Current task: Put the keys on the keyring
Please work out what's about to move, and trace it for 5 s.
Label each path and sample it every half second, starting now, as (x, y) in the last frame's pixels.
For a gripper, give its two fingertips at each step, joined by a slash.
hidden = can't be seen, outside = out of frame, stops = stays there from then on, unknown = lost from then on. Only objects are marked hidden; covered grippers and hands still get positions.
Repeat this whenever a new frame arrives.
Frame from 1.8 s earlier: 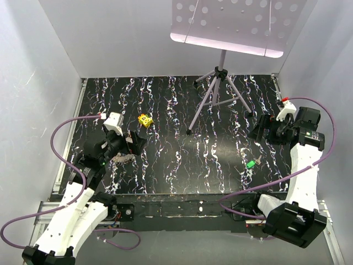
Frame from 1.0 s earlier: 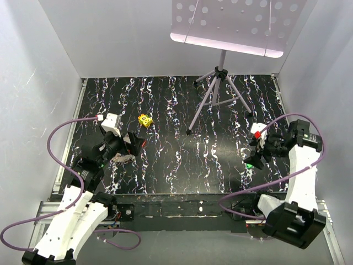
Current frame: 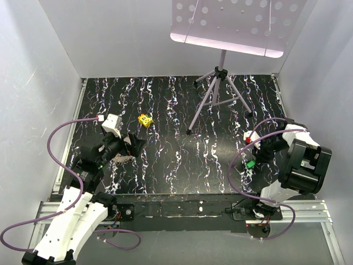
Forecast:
key with green tag: (253, 163) (254, 164) (244, 162) (223, 160) (211, 159) (209, 159) stops
robot's right gripper: (255, 162)/(256, 156) (254, 162)/(254, 162) (250, 157)/(250, 157) (221, 159)/(221, 159) (208, 154)/(209, 151) (209, 154)/(210, 151) (208, 157)/(210, 155) (209, 156)/(210, 154) (209, 155)/(211, 153) (208, 156)/(209, 155) (207, 158)/(209, 156)

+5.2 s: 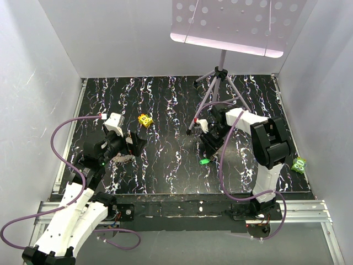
key with green tag: (207, 160) (207, 160) (207, 160) (207, 160) (207, 160) (208, 161) (208, 162) (208, 160) (207, 164) (204, 170) hidden
robot's left gripper: (128, 135)/(147, 140) (128, 135)/(147, 140) (128, 135)/(147, 140) (128, 135)/(147, 140) (128, 135)/(147, 140) (128, 135)/(147, 140) (129, 135)/(147, 140) (129, 135)/(147, 140) (149, 137)/(160, 152) (168, 151)/(173, 167) (171, 155)/(176, 169)
robot's right gripper: (207, 158)/(209, 156) (207, 156)/(207, 146) (210, 158)/(206, 151) (208, 161)/(205, 154) (209, 161)/(207, 156) (209, 161)/(208, 158) (210, 161)/(210, 160) (210, 158)/(210, 158) (208, 160)/(208, 160) (204, 166)/(204, 166) (201, 165)/(201, 165)

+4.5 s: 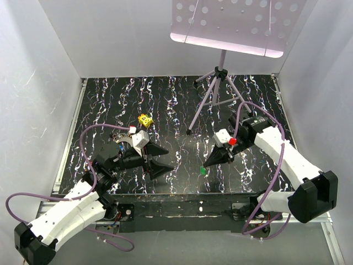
key with green tag: (204, 170) hidden hidden hidden (227, 162) (222, 159) stops
robot's left gripper: (169, 152)/(174, 167) (171, 155)/(176, 169) (165, 152)/(172, 167) (153, 150)/(165, 168) (151, 149)/(163, 167) (151, 148)/(163, 167) (151, 148)/(163, 167) (151, 148)/(163, 167) (151, 148)/(163, 167) (151, 148)/(164, 166) (149, 147)/(165, 158)
robot's right gripper: (203, 165)/(203, 165) (201, 165)/(201, 165) (211, 174)/(211, 174) (236, 167)/(236, 167) (226, 155)/(226, 155) (220, 153)/(220, 153) (219, 153)/(219, 153) (218, 153)/(218, 153) (216, 151)/(217, 150) (218, 142)/(220, 140) (218, 145)/(224, 137)

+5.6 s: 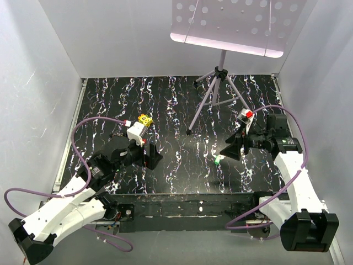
robot's left gripper: (144, 148)/(162, 156) (145, 147)/(163, 154) (144, 147)/(163, 152) (139, 143)/(158, 145) (137, 142)/(155, 142) (135, 139)/(154, 140) (124, 139)/(143, 137) (127, 148)/(143, 147) (128, 154)/(137, 152) (129, 154)/(134, 152) (130, 156)/(134, 155)

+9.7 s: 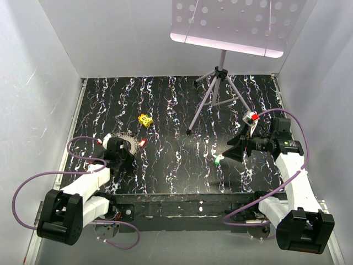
large metal keyring with tags: (124, 147) (124, 146) (124, 146) (124, 145) (124, 145) (124, 144) (124, 144) (124, 145) (127, 147) (131, 151) (135, 155)
robot's left gripper: (131, 158)/(134, 156) (131, 157)/(132, 156) (131, 157)/(132, 155) (131, 155)/(132, 153) (130, 154)/(132, 152) (130, 153)/(132, 151) (131, 152)/(132, 151) (130, 153)/(131, 152) (132, 151)/(133, 150) (136, 155)/(137, 154) (139, 157)/(140, 156)

